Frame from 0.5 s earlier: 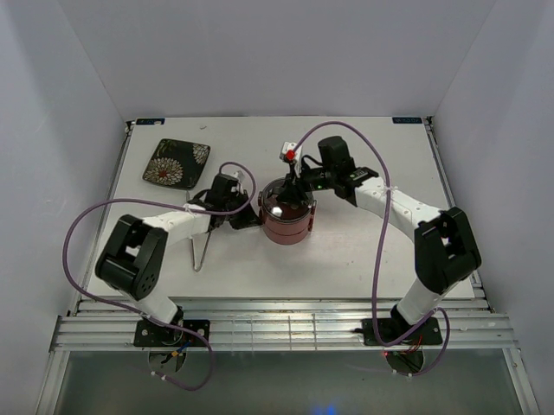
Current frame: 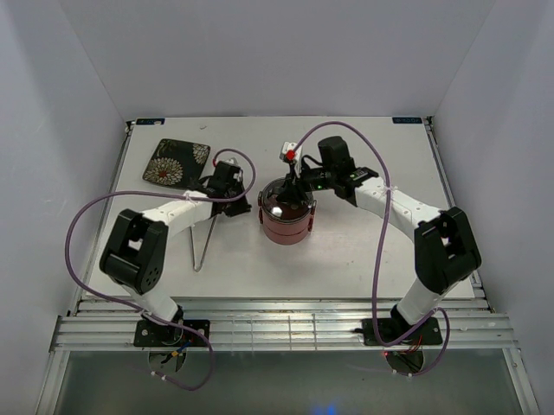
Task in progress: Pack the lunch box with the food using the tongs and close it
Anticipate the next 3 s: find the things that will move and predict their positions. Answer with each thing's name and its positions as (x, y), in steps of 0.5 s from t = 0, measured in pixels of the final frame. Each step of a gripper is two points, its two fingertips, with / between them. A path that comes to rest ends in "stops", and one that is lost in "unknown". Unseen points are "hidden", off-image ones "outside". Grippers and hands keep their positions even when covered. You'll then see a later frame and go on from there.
pink round lunch box with lid: (287, 212) (287, 212) (293, 208) (306, 201) stops
robot's left gripper: (249, 210)/(249, 210) (261, 207)/(261, 207) (220, 196)/(244, 188) (221, 203)/(245, 197) (224, 196)/(247, 194) (221, 174)/(244, 180) (225, 192)/(247, 199)
robot's right gripper: (276, 200)/(278, 194) (277, 200)/(278, 194) (280, 198)/(282, 192) (299, 186)/(302, 180) (295, 194)/(304, 173) (320, 182)/(343, 172) (348, 189)/(376, 189)

